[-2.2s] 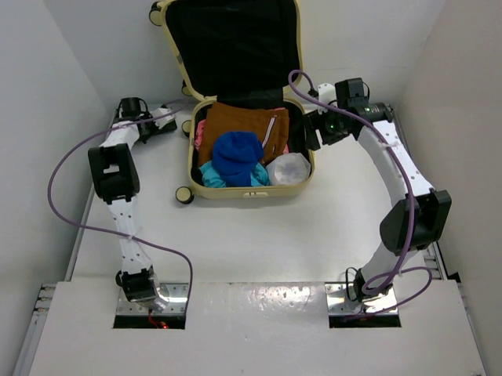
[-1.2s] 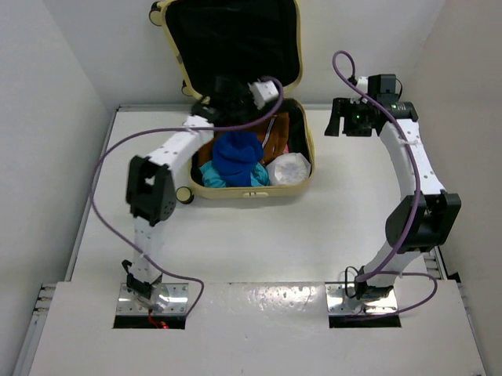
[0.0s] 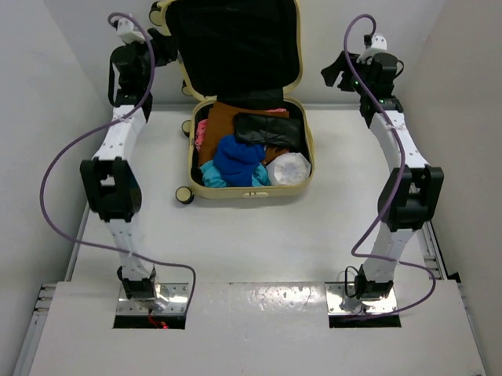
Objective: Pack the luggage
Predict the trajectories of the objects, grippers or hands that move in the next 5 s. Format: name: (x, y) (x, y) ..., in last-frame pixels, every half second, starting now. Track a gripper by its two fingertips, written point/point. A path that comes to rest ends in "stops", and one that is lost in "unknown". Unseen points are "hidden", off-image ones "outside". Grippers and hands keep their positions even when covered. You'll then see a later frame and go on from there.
pale yellow suitcase: (242, 100) (242, 100) (242, 100) (242, 100) (242, 100) (243, 115) (245, 133) (246, 139) (244, 140) (245, 142) (250, 147)
robot's left gripper: (160, 39)/(176, 36) (166, 60)/(178, 56) (158, 54)/(169, 51) (168, 37)/(181, 37) (179, 53)/(182, 53) (174, 71)/(189, 79) (171, 124)/(180, 155) (144, 135)/(157, 162) (122, 137)/(143, 142) (136, 125)/(156, 119) (183, 106)/(200, 105)
robot's right gripper: (323, 71)/(342, 73) (313, 85)/(331, 86) (315, 89)/(334, 89) (315, 94)/(334, 93) (315, 90)/(335, 90) (312, 103)/(331, 102) (327, 111)/(347, 110) (346, 132)/(364, 127) (328, 147)/(340, 149) (300, 177)/(310, 179) (314, 185)/(323, 185)

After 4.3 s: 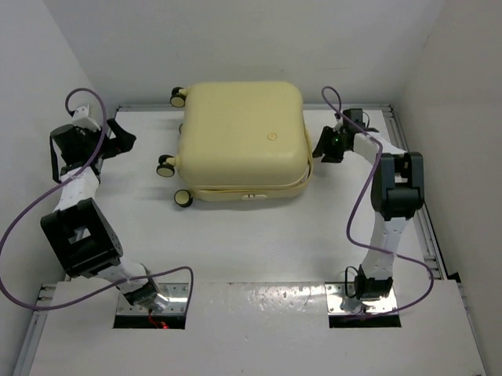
pale yellow suitcase: (242, 140) (248, 145) (253, 150) (246, 147) (230, 138) (218, 132) (216, 131) (216, 131) (222, 133) (241, 137) (266, 143)
robot's left gripper: (113, 142)/(135, 136) (167, 110)/(186, 107) (204, 101)/(221, 101) (104, 67)/(124, 55) (110, 97)/(136, 98) (189, 157)/(198, 178) (233, 185)/(236, 201) (245, 188)/(248, 200) (255, 191)/(255, 194) (282, 202)/(282, 206) (259, 225)/(257, 228)
robot's right gripper: (310, 157)/(319, 161) (299, 187)/(308, 188) (318, 201)/(326, 198) (290, 220)/(294, 213) (219, 205)/(221, 196) (266, 175)/(274, 166) (296, 171)/(305, 167) (303, 171)/(313, 169) (313, 167)/(324, 165) (352, 173)/(364, 174) (352, 185)/(365, 185)

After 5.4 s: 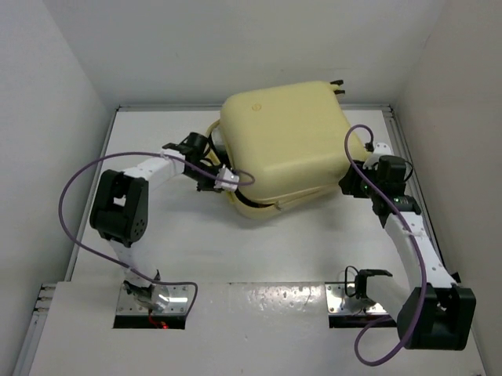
pale yellow suitcase: (285, 146) (285, 139) (285, 139) (285, 139) (285, 139) (285, 139) (285, 139) (282, 138) (274, 131) (268, 127) (260, 118)
robot's left gripper: (223, 187)/(222, 191) (206, 166)/(214, 184) (181, 141)/(199, 146) (197, 128)/(211, 128) (198, 123)/(213, 125) (199, 125)/(213, 128) (199, 127)/(214, 129) (195, 129)/(210, 131) (193, 132)/(208, 134) (184, 146)/(202, 143) (171, 152)/(189, 144)
robot's right gripper: (339, 182)/(350, 182) (345, 180)/(358, 181) (370, 172)/(386, 180) (379, 123)/(393, 131) (374, 138)/(398, 128) (371, 150)/(386, 129) (363, 153)/(372, 130) (358, 148)/(365, 129) (345, 135)/(356, 118) (338, 131)/(350, 115) (329, 128)/(343, 112)

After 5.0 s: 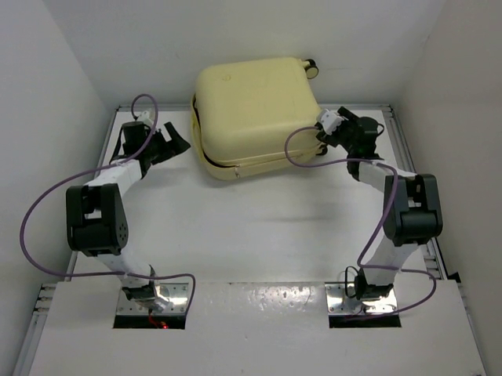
pale yellow suitcase: (260, 117) (260, 117) (260, 117) (260, 117) (260, 117) (260, 117) (260, 117) (259, 118) (254, 122) (246, 118) (242, 114)
robot's left gripper: (171, 152)/(189, 144) (171, 143)/(189, 133) (185, 132)/(200, 125) (180, 135)/(194, 125) (179, 137)/(192, 128) (186, 142)/(198, 134) (185, 144)/(199, 135) (189, 142)/(198, 137) (188, 144)/(189, 144) (175, 140)/(176, 139) (173, 132)/(175, 131)
robot's right gripper: (328, 127)/(342, 111) (360, 147)/(381, 136) (318, 166)/(331, 165) (310, 171)/(322, 172) (308, 172)/(319, 173) (297, 165)/(308, 166) (296, 159)/(301, 159) (297, 159)/(298, 159) (307, 160)/(308, 160) (308, 160)/(308, 160) (311, 135)/(312, 135)

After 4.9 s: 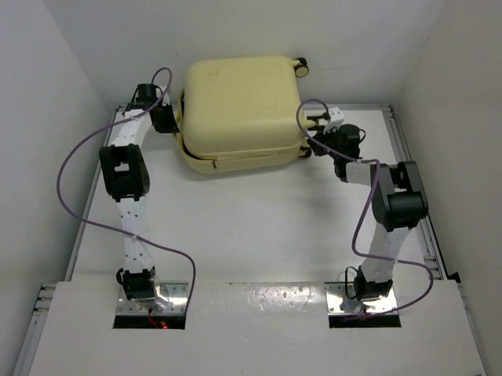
pale yellow suitcase: (242, 114) (242, 114) (244, 114) (237, 118) (204, 126) (192, 129) stops
robot's left gripper: (174, 132)/(175, 132) (172, 129)/(174, 129) (156, 122)/(177, 121) (97, 76)/(125, 72) (120, 143)/(145, 138) (142, 159)/(167, 158) (141, 166)/(166, 163) (138, 165)/(163, 162) (138, 166)/(163, 162) (140, 170)/(166, 167) (147, 174)/(172, 171)
robot's right gripper: (312, 139)/(312, 139) (305, 108)/(305, 108) (301, 106)/(302, 106) (295, 123)/(295, 122) (255, 144)/(255, 144) (247, 154)/(248, 154) (242, 155)/(242, 155) (238, 157)/(240, 156) (238, 157)/(242, 154) (234, 156)/(238, 152) (234, 154)/(235, 154)

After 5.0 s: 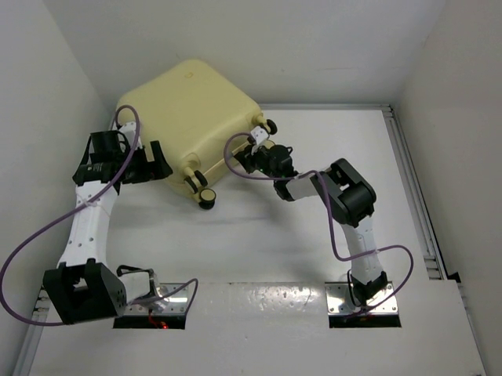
pale yellow suitcase: (191, 130) (185, 128) (180, 127) (175, 125) (171, 125) (172, 122) (171, 122) (171, 121) (176, 122) (181, 122) (212, 125)
robot's left gripper: (147, 174)/(172, 171) (153, 183)/(178, 175) (153, 187)/(180, 177) (148, 177)/(160, 170) (137, 175)/(149, 169) (129, 169)/(141, 163) (123, 167)/(137, 164) (124, 156)/(148, 155) (88, 102)/(104, 96) (97, 126)/(109, 121) (120, 112)/(136, 108)
robot's right gripper: (234, 154)/(235, 154) (220, 154)/(220, 154) (214, 158)/(214, 158) (216, 160)/(216, 160) (227, 157)/(227, 156) (241, 149)/(241, 149) (238, 121)/(238, 121) (236, 119)/(236, 119) (237, 121)/(238, 121) (246, 125)/(247, 125) (277, 143)/(277, 143)

